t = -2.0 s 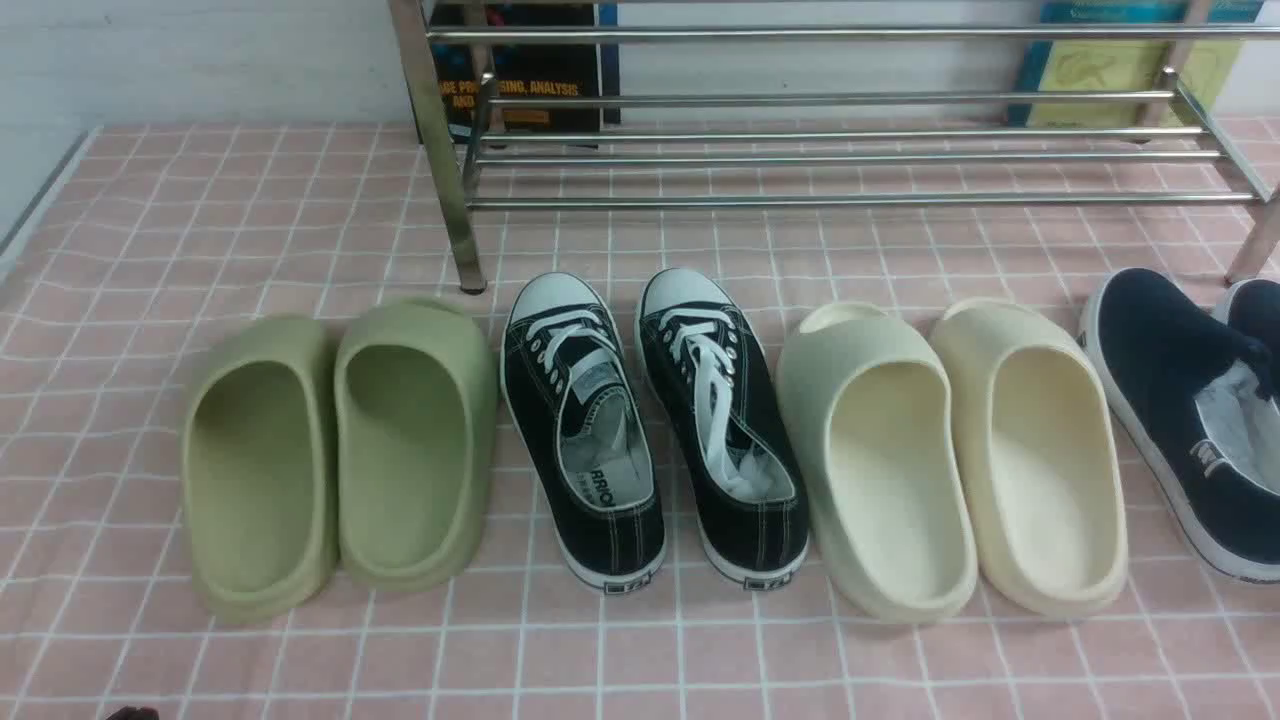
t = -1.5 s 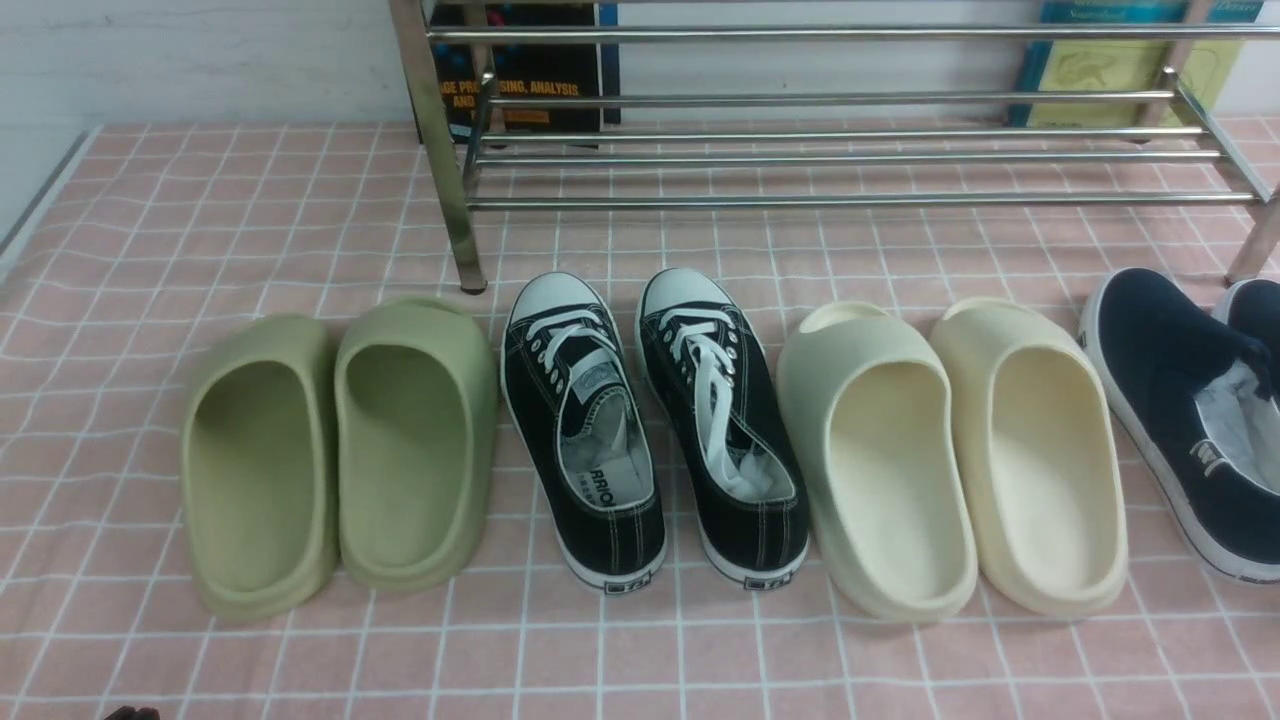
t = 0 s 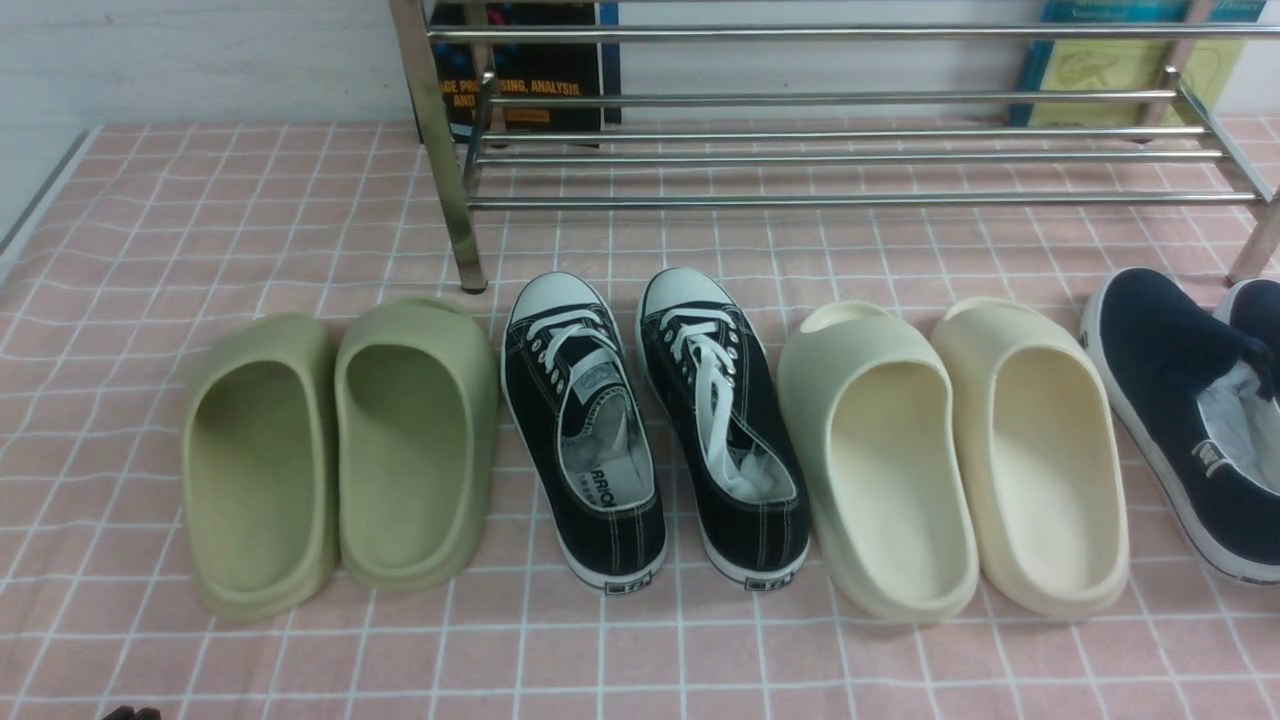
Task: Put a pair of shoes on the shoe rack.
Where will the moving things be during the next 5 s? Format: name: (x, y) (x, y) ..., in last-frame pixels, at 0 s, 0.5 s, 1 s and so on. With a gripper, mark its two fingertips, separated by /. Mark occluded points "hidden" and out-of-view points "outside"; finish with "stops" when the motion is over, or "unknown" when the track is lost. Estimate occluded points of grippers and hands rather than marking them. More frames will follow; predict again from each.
navy canvas shoe: (1202, 422) (1202, 422) (1202, 422) (1198, 404) (1178, 316) (1133, 227) (1028, 161) (997, 146) stops
robot's right gripper: outside outside outside (1179, 419)/(1242, 409) (1191, 449)/(1197, 448) (1076, 250)/(1081, 248) (975, 178)/(980, 177) (950, 165)/(964, 162) (1001, 93)/(1052, 79) outside outside

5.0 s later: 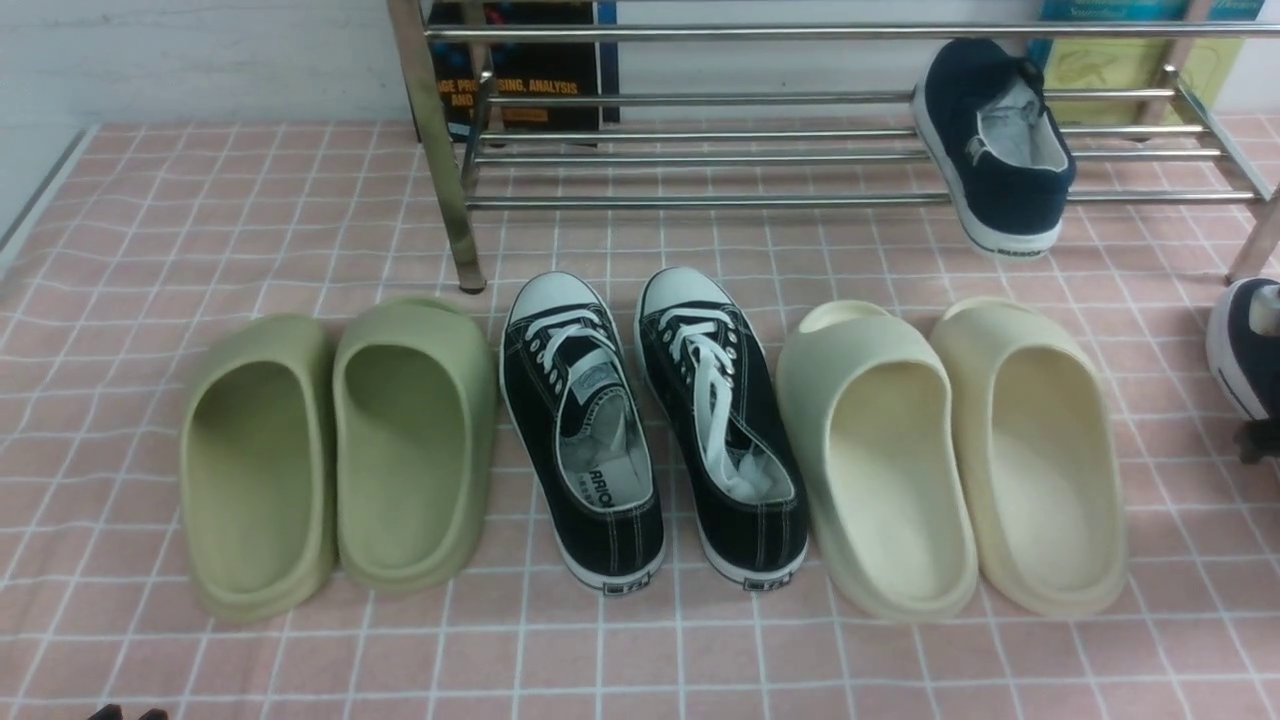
navy canvas shoe: (1256, 368) (1207, 280) (1157, 191) (1125, 135) stops
robot's right gripper: outside (1250, 392)/(1255, 391) (1162, 215)/(1167, 215) (1099, 179)/(1103, 178) (1086, 162)/(1143, 159) outside outside outside outside outside outside

